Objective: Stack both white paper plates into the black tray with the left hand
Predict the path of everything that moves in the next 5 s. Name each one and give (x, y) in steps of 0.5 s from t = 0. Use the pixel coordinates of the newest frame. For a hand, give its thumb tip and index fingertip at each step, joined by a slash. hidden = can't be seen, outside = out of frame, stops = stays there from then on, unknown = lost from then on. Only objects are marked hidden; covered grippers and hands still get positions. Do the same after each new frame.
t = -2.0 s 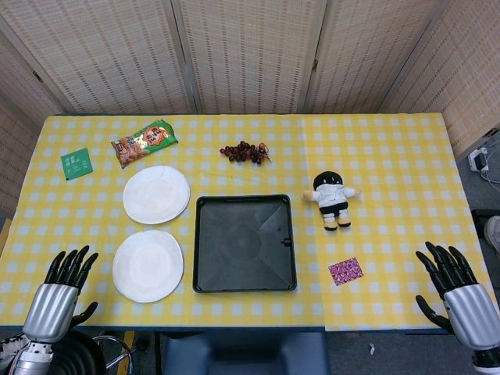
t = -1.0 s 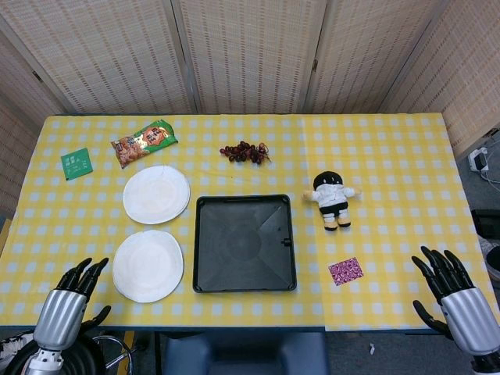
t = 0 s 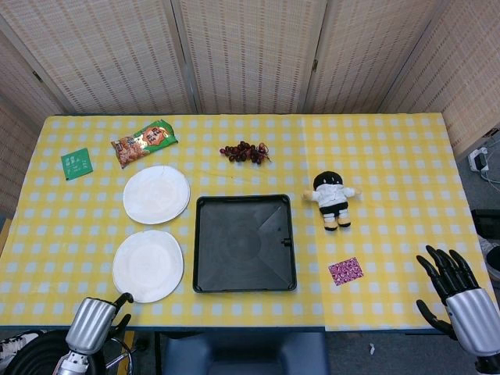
white paper plate: (148, 266) (148, 266) (148, 266) (148, 266) (148, 266) (148, 262) (147, 259) (143, 256) (125, 248) (151, 246) (194, 240)
left robot hand: (130, 315)/(132, 302) (141, 312)/(144, 297) (147, 307)/(151, 293) (148, 305)/(152, 290) (148, 301)/(152, 288) (148, 295)/(150, 287) (145, 291)/(144, 288) (140, 286)/(140, 284) (120, 275)/(120, 272) (143, 271)/(143, 267) (183, 265)/(185, 261)
right robot hand: (418, 301)/(417, 256) (419, 298)/(418, 253) (420, 296)/(420, 251) (420, 295)/(420, 250) (420, 294)/(419, 249) (419, 293)/(418, 248) (417, 294)/(415, 249) (417, 294)/(416, 250) (417, 297)/(415, 252) (420, 299)/(419, 255) (426, 299)/(429, 253)

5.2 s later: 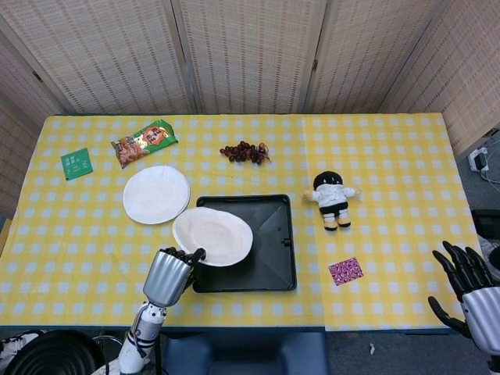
white paper plate: (212, 237) (238, 243) (244, 239) stops
left robot hand: (200, 262)/(203, 257) (227, 264)/(231, 260) (234, 265)/(239, 259) (234, 270)/(245, 256) (227, 270)/(233, 247) (176, 245)/(177, 227) (167, 228)/(169, 215) (163, 223)/(164, 214) (160, 223)/(160, 213) (156, 220)/(156, 211) (157, 217)/(157, 210)
right robot hand: (430, 298)/(434, 252) (446, 295)/(454, 248) (452, 293)/(462, 246) (452, 295)/(462, 248) (447, 298)/(455, 251) (431, 300)/(434, 254) (424, 300)/(426, 254) (432, 297)/(437, 251) (433, 296)/(437, 250) stops

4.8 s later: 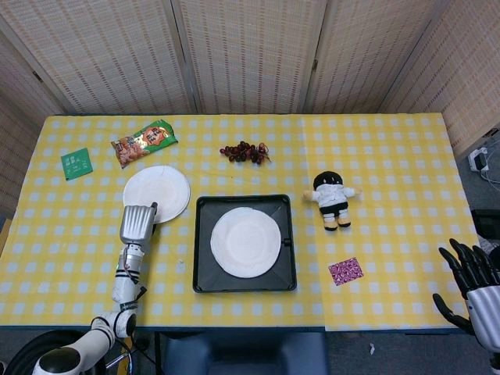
white paper plate: (156, 195) (158, 194) (162, 191) (159, 185) (177, 201) (222, 230) (237, 235) (247, 240) stops
left robot hand: (155, 219)/(155, 210) (159, 216)/(159, 209) (157, 214)/(156, 208) (150, 217)/(150, 211) (166, 235)/(166, 229) (205, 260)/(207, 254) (221, 264)/(224, 258) (232, 268)/(238, 255) (231, 275)/(250, 238) (203, 278)/(221, 235) (121, 278)/(118, 228)
right robot hand: (435, 295)/(440, 248) (435, 294)/(441, 248) (432, 298)/(436, 252) (427, 304)/(428, 258) (425, 306)/(427, 260) (427, 306)/(428, 261) (434, 305)/(438, 260) (442, 305)/(449, 259) (443, 305)/(450, 259) (435, 306)/(438, 260) (418, 303)/(416, 257)

